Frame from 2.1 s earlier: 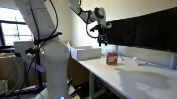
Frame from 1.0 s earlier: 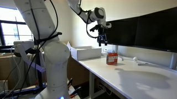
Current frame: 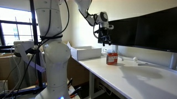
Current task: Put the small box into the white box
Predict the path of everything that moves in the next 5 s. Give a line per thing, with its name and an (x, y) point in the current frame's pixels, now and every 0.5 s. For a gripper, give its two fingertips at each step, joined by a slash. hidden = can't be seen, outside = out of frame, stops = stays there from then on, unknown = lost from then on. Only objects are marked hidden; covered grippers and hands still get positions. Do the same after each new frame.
gripper: (110, 45)/(104, 46) (111, 47)/(106, 48) (111, 49)/(108, 49) (112, 50)/(109, 50) (112, 50)/(109, 50) (112, 50)/(109, 50) (113, 52)/(110, 51) (114, 53)/(112, 52) (116, 51)/(114, 51) (113, 55)/(111, 54) (112, 57)/(110, 55)

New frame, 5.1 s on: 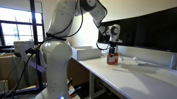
small red box: (113, 59) (112, 59) (112, 58) (110, 56) (107, 51) (104, 46) (103, 43) (103, 41) (107, 41) (107, 42) (102, 42)
gripper: (111, 57)/(110, 56) (111, 59)/(110, 57) (111, 59)/(110, 58) (109, 57)/(108, 56) (105, 51)/(105, 51) (102, 45)/(101, 45) (100, 42)/(99, 42) (104, 40)/(102, 40) (107, 40)/(105, 40) (108, 40)/(106, 40) (102, 43)/(101, 43)

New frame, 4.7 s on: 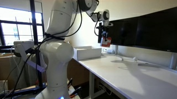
small red box: (106, 42) (99, 43) (94, 39) (89, 39) (86, 40) (85, 41) (80, 40) (79, 40) (79, 40) (79, 40) (78, 47)
gripper: (106, 41)/(105, 41) (99, 42)/(98, 42) (94, 39)/(93, 38) (90, 39)/(88, 38) (87, 40)/(85, 39) (86, 40)/(84, 40) (81, 40)/(79, 39) (81, 40)/(79, 39) (81, 40)/(79, 39) (81, 40)/(79, 39) (82, 40)/(78, 37)

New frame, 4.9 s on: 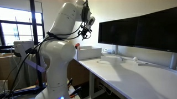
gripper: (82, 40)/(78, 37) (82, 40)/(78, 37) (83, 41)/(78, 38) (81, 40)/(76, 37) (79, 40)/(74, 36) (76, 40)/(72, 36) (75, 41)/(70, 37) (75, 42)/(70, 37) (74, 43)/(70, 38) (75, 44)/(71, 39) (80, 45)/(75, 42)

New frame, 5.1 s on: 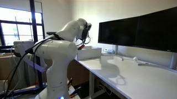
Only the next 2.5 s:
gripper: (81, 45)/(76, 42) (87, 43)/(82, 42) (93, 39)/(89, 38) (101, 38)/(97, 38) (105, 36)/(102, 38) (104, 35)/(102, 37)

